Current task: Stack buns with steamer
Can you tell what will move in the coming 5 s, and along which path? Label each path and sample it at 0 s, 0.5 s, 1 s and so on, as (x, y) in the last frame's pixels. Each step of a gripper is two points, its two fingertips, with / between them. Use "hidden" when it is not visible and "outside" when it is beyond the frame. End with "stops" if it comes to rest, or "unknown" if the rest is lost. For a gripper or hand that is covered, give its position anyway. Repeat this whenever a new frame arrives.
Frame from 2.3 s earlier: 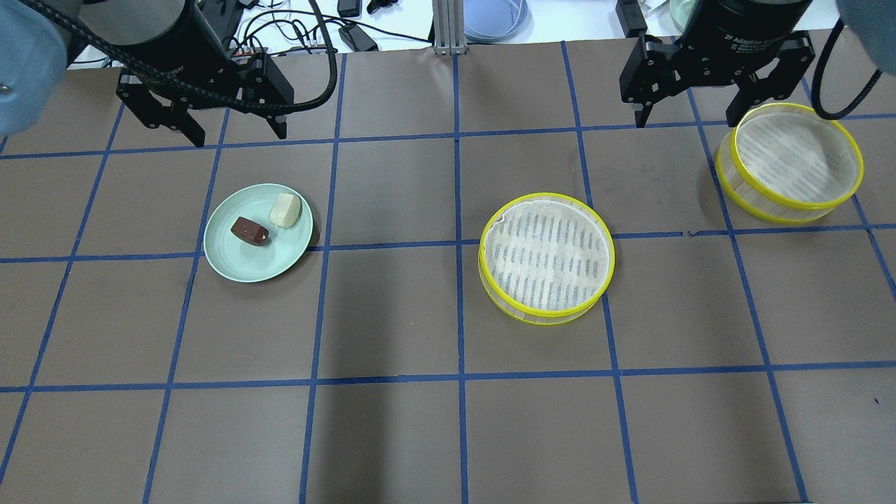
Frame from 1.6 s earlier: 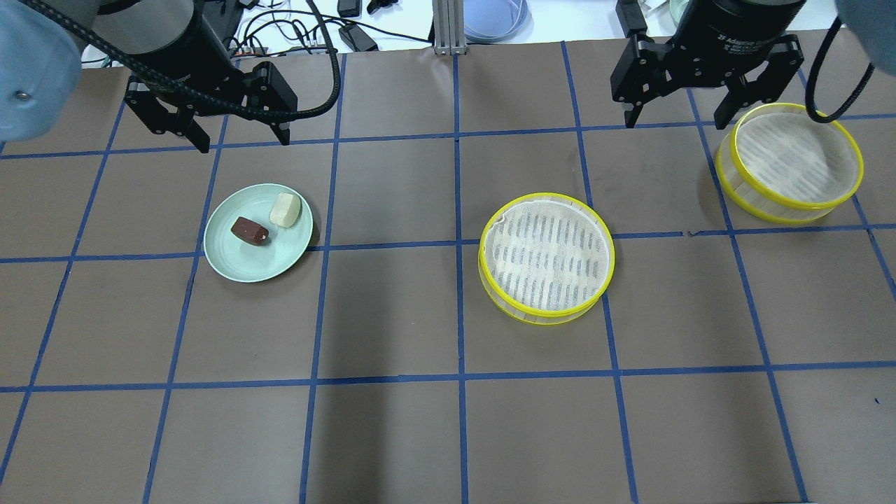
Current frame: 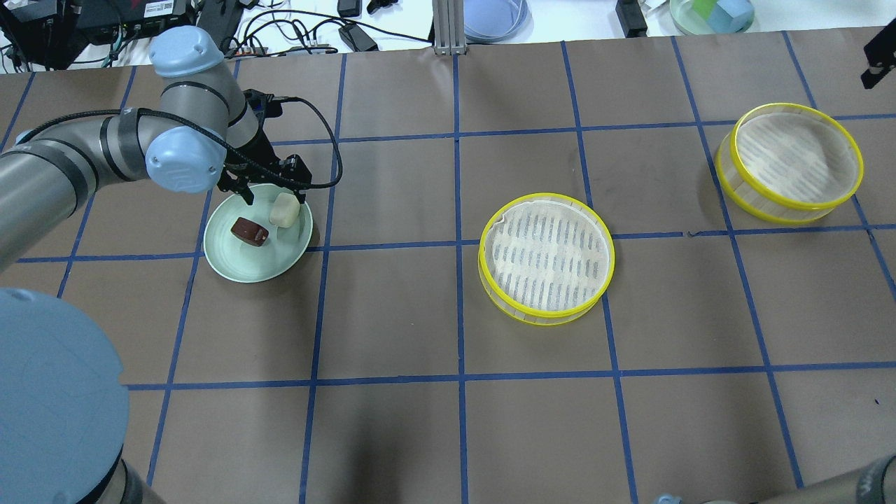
white bun: (286, 210) (306, 201) (326, 191) (346, 182) (424, 200) (509, 222) hidden hidden hidden hidden hidden
yellow-rimmed steamer tray: (788, 164) (793, 171) (797, 179) (802, 187) (813, 179) (826, 170) (816, 166) (792, 167) (762, 175) (702, 189) (643, 204)
robot's left gripper: (255, 204)/(302, 202) (272, 210)/(297, 209) (284, 201)/(288, 201) (335, 178)/(339, 177) (451, 179)/(455, 177) (527, 209)/(530, 206) (529, 243)/(547, 231) (514, 248)/(558, 219) (503, 241)/(548, 213) (445, 211)/(494, 188) (317, 184)/(370, 170)
robot's right gripper: (881, 84)/outside (873, 137)/outside (848, 172)/(887, 160) (861, 171)/(869, 168) (881, 159)/(886, 157) outside outside (859, 146)/(865, 144) (828, 157)/(833, 156) (802, 162)/(808, 161) (735, 192)/(740, 192)

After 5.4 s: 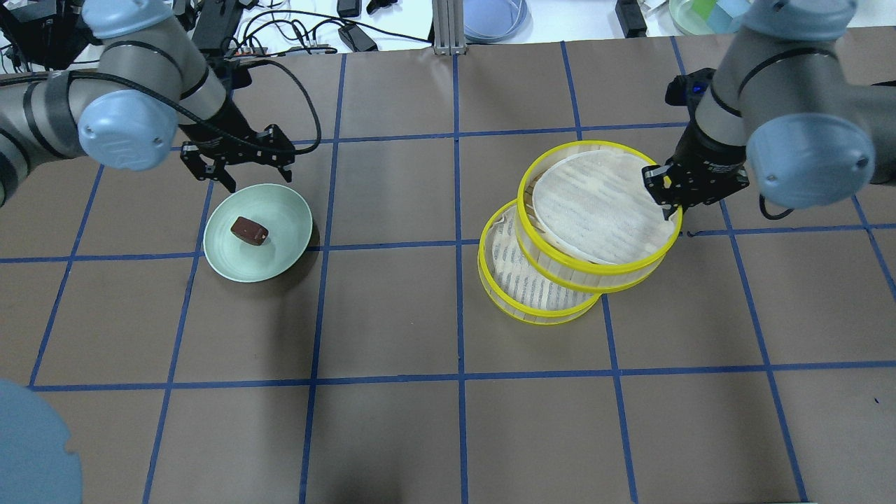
brown bun: (251, 231) (251, 231) (251, 231) (249, 231) (246, 227) (249, 200) (278, 171) (338, 182) (399, 192) (449, 205) (497, 218)
yellow-rimmed steamer tray: (598, 216) (571, 230) (558, 240) (555, 243) (554, 241) (553, 237) (550, 234) (550, 237) stops
robot's left gripper: (229, 191)/(279, 181) (214, 209)/(260, 202) (226, 223)/(267, 216) (243, 239)/(269, 234) (249, 223)/(255, 222) (259, 184)/(266, 183) (266, 167)/(273, 166) (301, 172)/(308, 171) (382, 190)/(388, 188) (463, 210)/(469, 207) (508, 221)/(514, 218)
robot's right gripper: (668, 215)/(673, 215) (636, 229)/(642, 229) (628, 245)/(633, 244) (625, 240)/(630, 240) (623, 238)/(628, 238) (621, 233)/(626, 233) (620, 228)/(625, 228) (619, 232)/(624, 232) (617, 236)/(627, 236) (609, 202)/(658, 200) (639, 130)/(715, 127)

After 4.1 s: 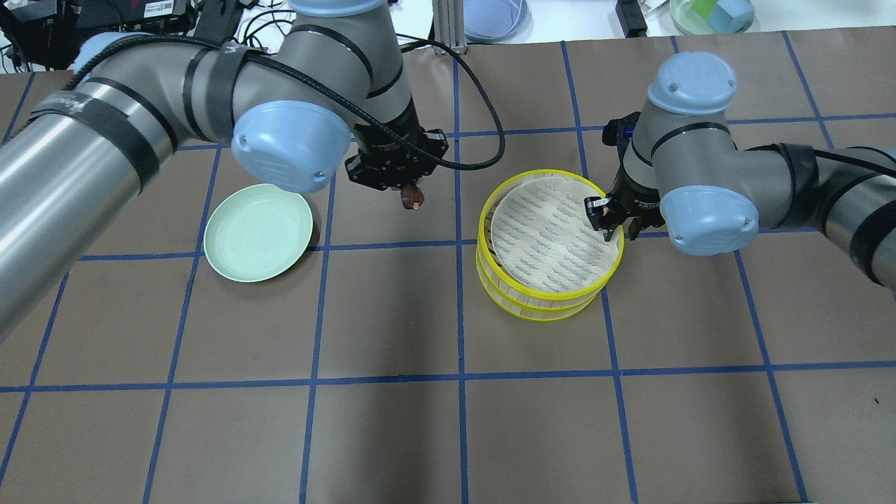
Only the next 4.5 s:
brown bun: (412, 195) (459, 208) (507, 221) (536, 230) (559, 223) (556, 225) (547, 230) stops
robot's left gripper: (401, 194)/(408, 192) (475, 212)/(480, 209) (512, 226)/(521, 220) (498, 240)/(542, 212) (492, 236)/(541, 205) (401, 190)/(456, 168) (259, 157)/(321, 144) (185, 145)/(260, 134) (186, 144)/(263, 132) (195, 144)/(272, 133)
robot's right gripper: (613, 235)/(633, 235) (613, 187)/(670, 185) (645, 118)/(724, 115) (652, 115)/(736, 112) (651, 121)/(735, 118) (650, 124)/(733, 121) (650, 121)/(733, 119) (651, 111)/(735, 114) stops

